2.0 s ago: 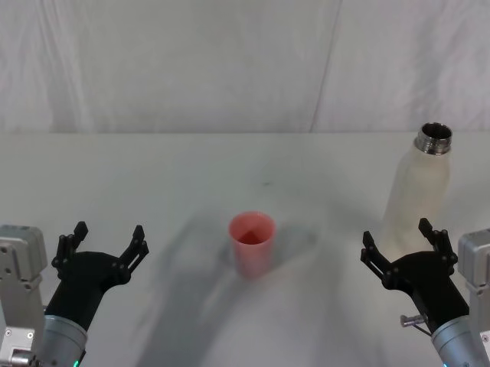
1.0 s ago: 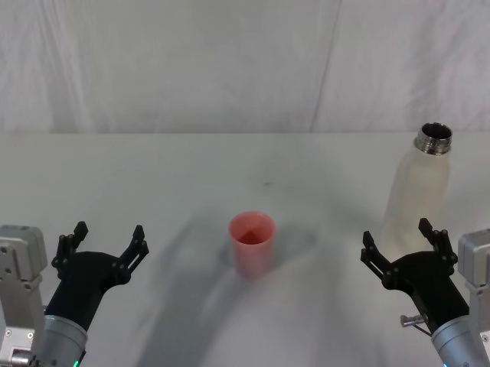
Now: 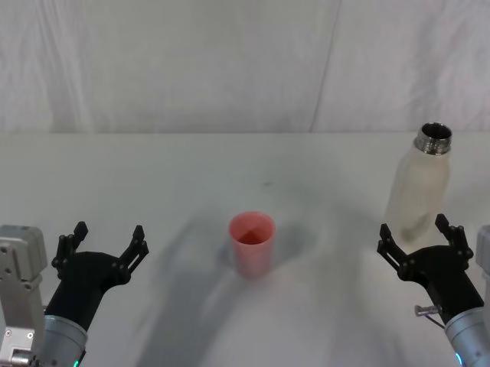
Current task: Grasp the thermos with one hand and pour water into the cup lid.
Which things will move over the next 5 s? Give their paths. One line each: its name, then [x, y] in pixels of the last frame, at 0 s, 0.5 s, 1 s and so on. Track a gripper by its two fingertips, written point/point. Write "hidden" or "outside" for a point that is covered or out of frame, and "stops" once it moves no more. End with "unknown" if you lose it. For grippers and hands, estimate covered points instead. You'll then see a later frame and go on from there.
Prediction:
white thermos bottle: [416, 194] [416, 194] [415, 194] [412, 192] [412, 189] [412, 188] [411, 186] [409, 185] [408, 184] [427, 177] [445, 169]
robot's right gripper: [385, 226]/[437, 218] [394, 219]/[446, 213] [391, 214]/[441, 209] [387, 208]/[436, 203] [387, 202]/[435, 196] [385, 197]/[433, 191] [383, 193]/[429, 186] [379, 191]/[425, 185] [380, 191]/[424, 185] [392, 187]/[438, 181] [424, 183]/[476, 174]

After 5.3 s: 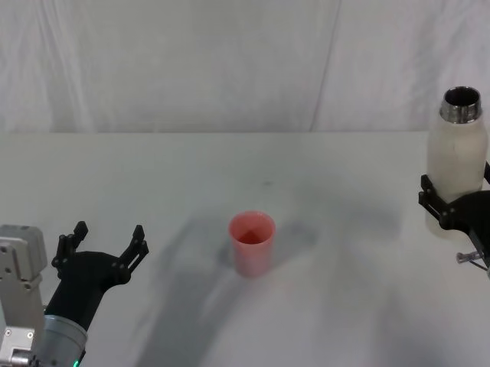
white thermos bottle: [456, 164] [426, 152] [395, 152] [389, 159] [372, 174] [351, 185] [331, 196] [333, 198] [333, 196] [335, 192] [338, 188]
robot's right gripper: [425, 176]/[478, 163] [393, 166]/[443, 147] [369, 166]/[413, 138] [367, 177]/[409, 143] [354, 192]/[388, 154] [339, 201]/[366, 161] [321, 214]/[341, 173] [326, 216]/[341, 176] [326, 212]/[339, 172] [331, 208]/[341, 169] [332, 204]/[342, 165]

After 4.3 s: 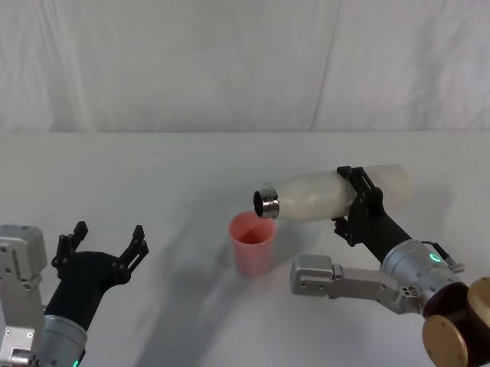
white thermos bottle: [334, 194] [337, 190] [338, 185] [340, 181] [341, 177] [342, 174] [343, 173] [342, 173] [342, 176] [338, 176] [349, 164]
robot's right gripper: [329, 210]/[340, 171] [332, 206]/[342, 166] [333, 202]/[343, 163] [335, 197]/[345, 157] [336, 193]/[346, 154] [337, 191]/[347, 151] [338, 189]/[347, 150] [337, 190]/[347, 150] [333, 193]/[347, 153] [325, 195]/[347, 154] [331, 181]/[368, 146]

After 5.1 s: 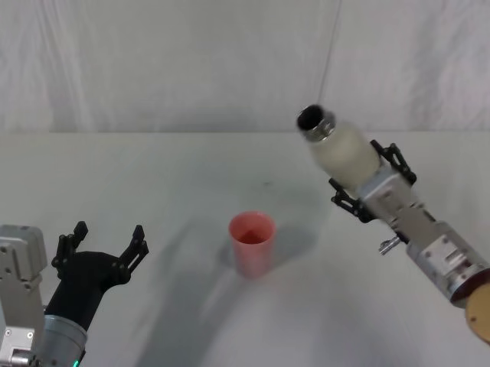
white thermos bottle: [351, 162] [381, 150] [401, 162] [402, 173] [402, 181] [403, 184] stops
robot's right gripper: [333, 178]/[373, 145] [354, 166]/[399, 146] [374, 173]/[418, 163] [375, 183]/[417, 177] [374, 189]/[415, 183] [376, 193]/[417, 186] stops

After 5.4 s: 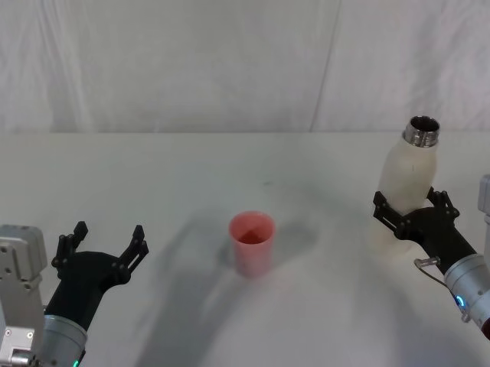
robot's right gripper: [378, 194]/[421, 186] [378, 197]/[422, 189] [379, 203]/[424, 194] [386, 206]/[431, 197] [388, 223]/[435, 213] [368, 245]/[414, 231] [350, 252]/[395, 237] stops

